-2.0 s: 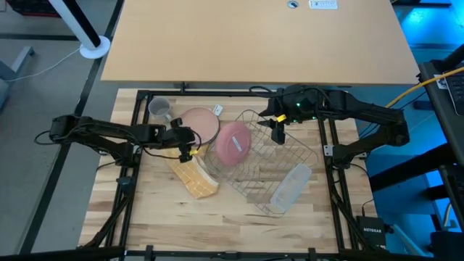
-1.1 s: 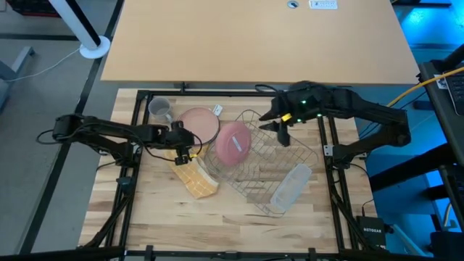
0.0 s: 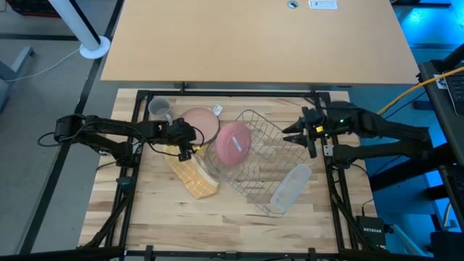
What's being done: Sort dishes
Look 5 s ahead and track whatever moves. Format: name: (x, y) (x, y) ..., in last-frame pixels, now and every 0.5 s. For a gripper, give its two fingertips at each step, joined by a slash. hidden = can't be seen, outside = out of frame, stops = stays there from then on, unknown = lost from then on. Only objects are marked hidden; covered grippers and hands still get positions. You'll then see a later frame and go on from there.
robot's right gripper: (283, 138)/(282, 132) (272, 144)/(272, 138) stops

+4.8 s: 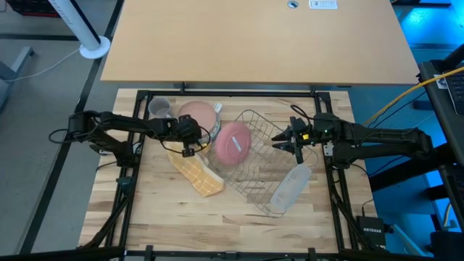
light pink plate: (196, 119) (196, 118) (204, 121) (213, 125) (223, 132) (234, 141) (245, 150) (245, 154) (245, 155) (243, 152) (243, 148)
robot's left gripper: (196, 137)/(196, 137) (200, 133)/(200, 133) (197, 118)/(197, 118) (195, 121)/(195, 121) (231, 162)/(231, 162) (246, 157)/(246, 157) (245, 155)/(245, 155) (245, 160)/(245, 160) (245, 161)/(245, 161) (244, 156)/(244, 156) (235, 153)/(235, 153)
robot's right gripper: (272, 145)/(272, 139) (272, 146)/(272, 140) (272, 146)/(272, 140) (272, 146)/(272, 140) (272, 145)/(272, 138) (272, 145)/(272, 138) (272, 145)/(272, 139) (272, 146)/(272, 139) (273, 146)/(272, 139) (269, 146)/(269, 139) (261, 147)/(260, 140)

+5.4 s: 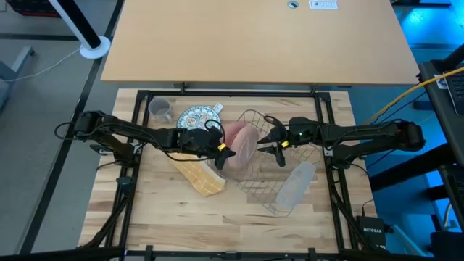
robot's left gripper: (233, 152)/(234, 153) (226, 156)/(228, 160) (212, 151)/(214, 155) (192, 145)/(194, 150) (193, 143)/(195, 149) (194, 139)/(195, 144) (193, 142)/(195, 148) (197, 138)/(199, 144) stops

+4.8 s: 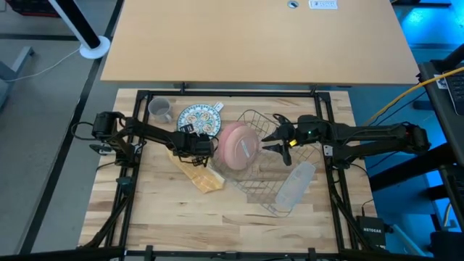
robot's left gripper: (197, 139)/(199, 144) (199, 136)/(201, 142) (197, 134)/(199, 140) (196, 134)/(199, 142) (198, 135)/(201, 143) (201, 137)/(205, 145) (199, 137)/(202, 145) (198, 138)/(202, 145) (198, 133)/(200, 141) (197, 131)/(198, 138) (197, 133)/(197, 134)

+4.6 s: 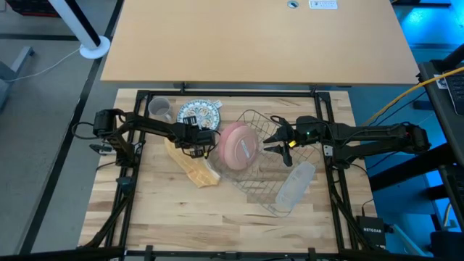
robot's left gripper: (197, 131)/(198, 136) (197, 133)/(197, 134) (198, 131)/(198, 131) (196, 128)/(196, 128) (197, 125)/(197, 125) (197, 124)/(197, 124) (198, 124)/(198, 124) (197, 124)/(197, 124) (201, 121)/(201, 121) (199, 125)/(199, 125) (186, 138)/(186, 142)
robot's right gripper: (264, 149)/(263, 142) (264, 149)/(263, 142) (263, 148)/(263, 142) (261, 138)/(261, 131) (258, 134)/(258, 127) (240, 122)/(241, 115) (228, 113)/(227, 107) (221, 117)/(219, 111) (216, 122)/(215, 116) stops

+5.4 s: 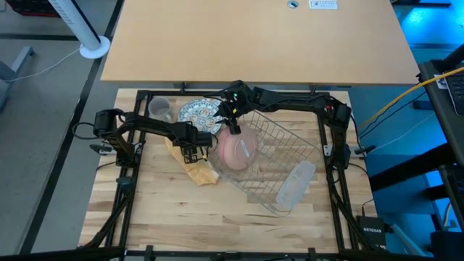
clear plastic container: (296, 184) (296, 184) (296, 184) (296, 184) (296, 184) (296, 184) (296, 183) (296, 180) (294, 176) stops
robot's left gripper: (190, 138)/(192, 146) (189, 134)/(190, 141) (196, 130)/(197, 137) (199, 131)/(200, 138) (201, 132)/(201, 139) (201, 133)/(201, 134) (202, 132)/(202, 132) (201, 128)/(201, 128) stops
robot's right gripper: (216, 122)/(215, 116) (216, 122)/(215, 116) (217, 123)/(216, 117) (217, 123)/(216, 117) (217, 123)/(216, 117) (217, 123)/(216, 117) (217, 123)/(216, 117) (216, 122)/(215, 116) (217, 118)/(217, 111) (220, 108)/(220, 101) (228, 88)/(228, 81)

